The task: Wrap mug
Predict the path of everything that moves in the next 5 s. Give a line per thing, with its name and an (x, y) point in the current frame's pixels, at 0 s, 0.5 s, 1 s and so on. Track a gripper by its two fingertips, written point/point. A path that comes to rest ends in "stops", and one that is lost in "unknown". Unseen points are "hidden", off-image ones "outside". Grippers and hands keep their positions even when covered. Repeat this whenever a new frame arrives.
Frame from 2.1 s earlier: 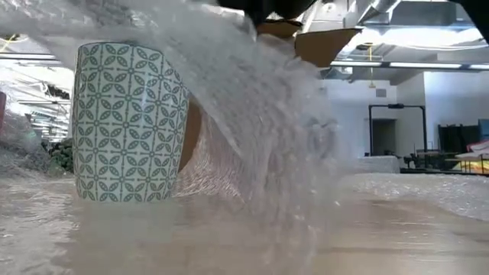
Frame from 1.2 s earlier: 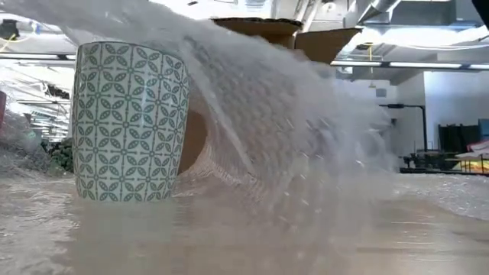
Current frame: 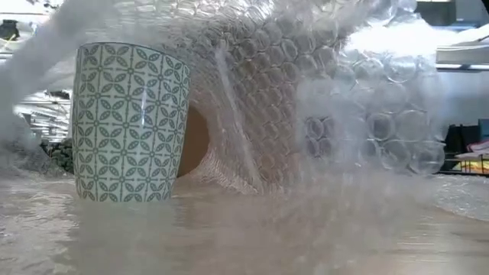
clear bubble wrap sheet: (222, 137) (220, 137) (219, 137) (191, 141) (156, 144) (157, 145) (159, 142) (145, 126) (157, 116) (167, 120) (175, 127)
left gripper: outside outside outside outside outside outside outside (130, 50)/(118, 34) (112, 111)/(125, 59) outside outside
right gripper: outside outside outside outside (164, 53)/(183, 65) (170, 47)/(189, 59) (117, 46)/(139, 51) (47, 73)/(61, 85) (175, 27)/(187, 29) (205, 25)/(219, 26) (198, 39)/(215, 41)

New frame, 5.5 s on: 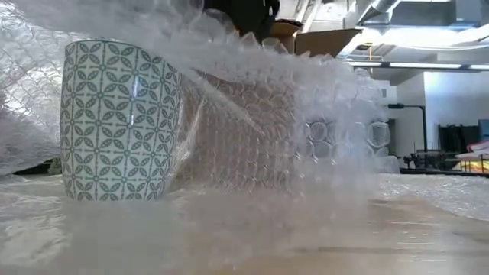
green patterned ceramic mug: (121, 120) (124, 119) (126, 119) (126, 119) (126, 119) (127, 119) (194, 128) (248, 131) stops
clear bubble wrap sheet: (183, 134) (178, 122) (174, 115) (174, 115) (172, 116) (168, 118) (187, 134) (233, 137) (233, 130) (225, 132) (216, 133)
left gripper: outside outside outside outside outside (46, 134)/(34, 107) (147, 149)/(149, 126) (187, 137)/(195, 115) (164, 88)/(160, 78) (137, 48)/(140, 40) (115, 15)/(125, 9)
right gripper: (191, 53)/(210, 57) (227, 44)/(244, 49) (248, 38)/(264, 44) outside (198, 42)/(214, 43) (186, 61)/(204, 63) (195, 80)/(214, 80) (248, 84)/(264, 84) (248, 67)/(264, 67) (240, 74)/(266, 74) (233, 80)/(267, 80)

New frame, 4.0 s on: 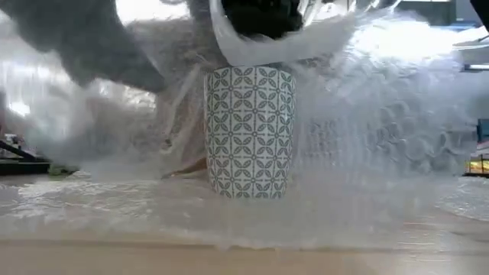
clear bubble wrap sheet: (233, 130) (225, 132) (216, 133) (210, 131) (223, 136) (225, 134) (207, 134) (193, 134) (199, 129) (208, 123) (207, 128)
left gripper: (164, 88)/(160, 78) (137, 48)/(140, 40) (115, 15)/(125, 9) outside (191, 60)/(193, 44) (191, 60)/(191, 46) (194, 61)/(194, 47) (198, 61)/(198, 47) (202, 60)/(202, 47) stops
right gripper: (248, 67)/(264, 67) (240, 74)/(266, 74) (233, 80)/(267, 80) (233, 80)/(267, 80) (236, 77)/(260, 77) (237, 73)/(258, 73) (237, 79)/(259, 79) (237, 83)/(259, 83) (238, 83)/(260, 83) (240, 81)/(263, 81) (239, 65)/(257, 65)

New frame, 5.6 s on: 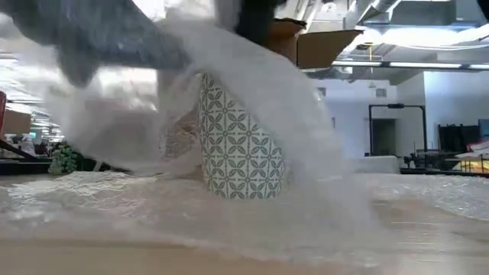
left gripper: (191, 63)/(189, 52) (193, 61)/(191, 50) (197, 63)/(196, 52) (202, 66)/(202, 54) (205, 65)/(205, 53) (203, 62)/(202, 50) (194, 61)/(194, 49) (183, 54)/(183, 42) (169, 43)/(169, 32) (155, 32)/(155, 21) (147, 29)/(148, 18)
right gripper: (233, 57)/(248, 60) (241, 82)/(258, 82) (241, 77)/(258, 77) (241, 72)/(258, 72) (240, 74)/(257, 74) (238, 82)/(256, 82) outside outside outside (248, 65)/(264, 65) (246, 75)/(264, 75)

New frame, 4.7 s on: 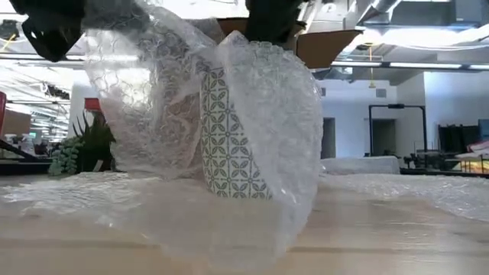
green patterned ceramic mug: (245, 131) (250, 129) (251, 130) (242, 132) (241, 132) (242, 132) (243, 132) (242, 132) (251, 132) (255, 132) (257, 132)
clear bubble wrap sheet: (202, 147) (209, 139) (210, 139) (195, 144) (203, 147) (210, 151) (211, 153) (212, 157) (218, 164) (225, 167) (228, 168)
left gripper: (149, 27)/(149, 17) (146, 30)/(147, 18) (144, 29)/(145, 18) (145, 27)/(145, 17) (139, 27)/(141, 15) (144, 30)/(147, 18) (173, 47)/(175, 35) (185, 53)/(185, 41) (149, 44)/(152, 32) (150, 44)/(153, 32) (82, 53)/(86, 35)
right gripper: (248, 65)/(264, 65) (245, 82)/(264, 82) (244, 86)/(264, 86) outside outside (238, 82)/(257, 82) (230, 35)/(270, 35) (195, 60)/(214, 63) (197, 76)/(218, 78) (225, 67)/(244, 70) (238, 79)/(257, 80)

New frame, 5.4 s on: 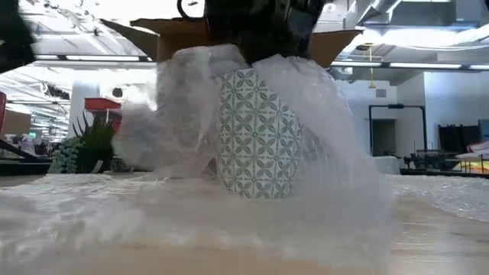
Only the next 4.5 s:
clear bubble wrap sheet: (229, 170) (231, 168) (231, 168) (231, 156) (229, 145) (240, 137) (257, 132) (247, 128) (238, 122) (235, 117)
left gripper: (28, 61)/(32, 38) outside (24, 75)/(28, 67) (57, 93)/(51, 97) (93, 88)/(80, 95) (144, 49)/(131, 47) (190, 28)/(179, 24) (207, 35)/(197, 33) (230, 38)/(231, 33) (238, 34)/(248, 27)
right gripper: (248, 88)/(267, 88) (272, 9)/(290, 5) outside outside outside outside outside outside outside outside

